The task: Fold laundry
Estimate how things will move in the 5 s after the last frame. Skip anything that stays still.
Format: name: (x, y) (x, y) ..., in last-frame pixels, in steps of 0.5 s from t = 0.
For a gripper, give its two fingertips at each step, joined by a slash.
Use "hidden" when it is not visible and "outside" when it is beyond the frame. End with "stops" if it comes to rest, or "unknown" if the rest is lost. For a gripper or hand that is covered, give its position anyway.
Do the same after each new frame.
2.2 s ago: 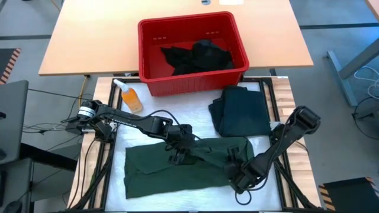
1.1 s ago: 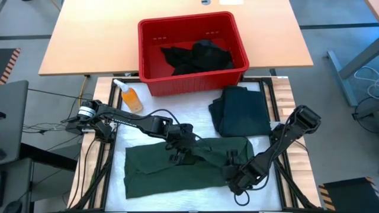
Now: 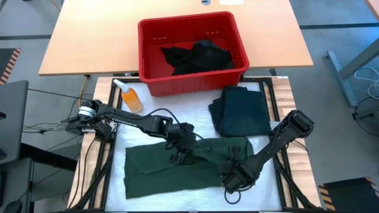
left gripper: (212, 149)/(211, 150) (215, 156)/(214, 158) (216, 163)/(213, 167) (186, 167)/(186, 183) (163, 180)/(165, 191) (154, 189)/(156, 192) (150, 190)/(153, 190) (146, 189)/(149, 188) (145, 189)/(148, 188) (144, 188)/(147, 187) (133, 175)/(149, 168)
right gripper: (220, 174)/(221, 172) (227, 176)/(228, 174) (233, 179)/(235, 177) (230, 177)/(232, 174) (228, 175)/(230, 173) (228, 174)/(229, 172) (228, 174)/(229, 172) (228, 174)/(229, 172) (225, 175)/(225, 171) (222, 177)/(221, 170) (190, 187)/(192, 178)

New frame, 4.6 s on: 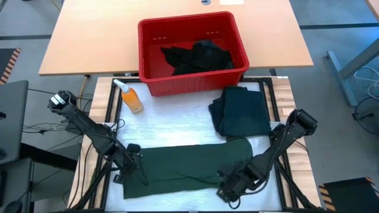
left gripper: (144, 185)/(149, 183) (130, 172)/(149, 164) (130, 168)/(150, 159) (130, 166)/(150, 156) (130, 167)/(150, 157) (131, 167)/(151, 157) (132, 167)/(151, 157) (132, 169)/(151, 160) (137, 166)/(152, 158) (143, 160)/(154, 155) (150, 155)/(155, 152)
right gripper: (218, 179)/(218, 172) (183, 189)/(185, 179) (160, 188)/(162, 178) (144, 193)/(144, 181) (150, 193)/(150, 183) (156, 196)/(156, 190) (172, 192)/(173, 187) (194, 184)/(196, 176) (210, 177)/(212, 169) (222, 172)/(223, 163) (234, 166)/(234, 157)

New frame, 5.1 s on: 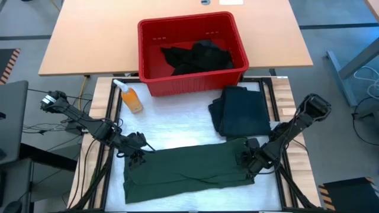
dark green polo shirt: (188, 169) (187, 169) (187, 170) (191, 171) (198, 171) (207, 171) (215, 171) (211, 172) (204, 173) (201, 173) (201, 173)
left gripper: (152, 154)/(156, 151) (160, 160)/(163, 158) (200, 174)/(203, 172) (217, 176)/(219, 174) (227, 175)/(229, 173) (235, 173)/(237, 171) (243, 172)/(245, 170) (204, 153)/(206, 151) (153, 129)/(156, 128) (136, 132)/(137, 127) (143, 145)/(145, 139)
right gripper: (237, 165)/(236, 156) (232, 166)/(231, 161) (230, 170)/(230, 167) (236, 169)/(236, 166) (240, 166)/(240, 163) (244, 161)/(243, 158) (247, 157)/(246, 154) (226, 158)/(226, 155) (200, 161)/(200, 158) (173, 168)/(173, 164) (184, 163)/(183, 157)

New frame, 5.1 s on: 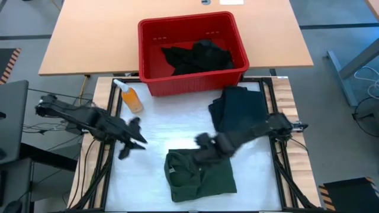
dark green polo shirt: (201, 173) (201, 173) (201, 173) (200, 173) (198, 174) (196, 174) (196, 174) (196, 175) (198, 170) (202, 160) (214, 139)
left gripper: (146, 149)/(147, 143) (170, 167)/(173, 161) (189, 174)/(191, 169) (189, 174)/(192, 172) (177, 174)/(179, 172) (166, 175)/(166, 172) (166, 180)/(168, 174) (171, 180)/(173, 175) (178, 172)/(179, 169) (185, 161)/(186, 159) (198, 142)/(198, 139)
right gripper: (188, 161)/(187, 155) (219, 175)/(218, 168) (230, 177)/(229, 171) (227, 175)/(227, 170) (221, 172)/(221, 168) (218, 170)/(218, 167) (218, 170)/(218, 168) (217, 171)/(217, 169) (216, 167)/(216, 165) (215, 158)/(215, 156) (230, 138)/(230, 136)

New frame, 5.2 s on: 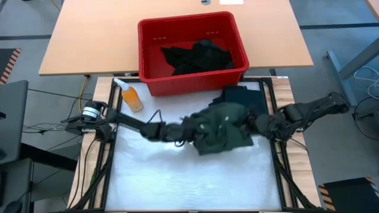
dark green polo shirt: (222, 128) (241, 110) stops
black garment: (197, 60) (197, 60) (197, 60) (197, 60) (197, 60) (197, 60) (197, 60) (198, 59) (206, 38) (208, 82) (206, 132)
left gripper: (204, 131)/(204, 128) (223, 109)/(223, 106) (222, 109)/(224, 104) (222, 108)/(224, 101) (204, 86)/(208, 78) (189, 68)/(195, 61) (189, 67)/(195, 61) (189, 67)/(196, 60) (178, 66)/(178, 59) (170, 89)/(169, 82) (172, 114)/(171, 107)
right gripper: (240, 127)/(240, 124) (258, 111)/(258, 109) (258, 112)/(257, 108) (257, 113)/(255, 107) (240, 89)/(238, 82) (219, 67)/(217, 60) (203, 60)/(201, 55) (198, 57)/(197, 55) (210, 22)/(209, 19) (216, 53)/(214, 50) (213, 112)/(211, 109)

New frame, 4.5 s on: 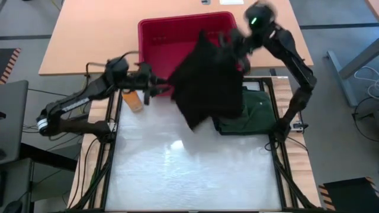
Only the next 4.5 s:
black garment: (208, 82) (206, 132) (206, 151) (208, 154) (208, 154) (210, 154) (210, 152) (188, 144) (174, 139) (173, 140)
left gripper: (170, 89)/(169, 82) (172, 114)/(171, 107) (179, 136)/(177, 130) (182, 149)/(183, 142) (184, 152)/(187, 142) (193, 152)/(194, 149) (192, 139)/(192, 137) (168, 136)/(168, 133) (154, 136)/(154, 134) (154, 138)/(155, 136)
right gripper: (216, 53)/(214, 50) (213, 112)/(211, 109) (220, 141)/(216, 139) (225, 154)/(219, 149) (224, 154)/(218, 149) (224, 154)/(218, 149) (228, 148)/(221, 142) (213, 143)/(209, 136) (199, 140)/(197, 131) (193, 138)/(191, 130)

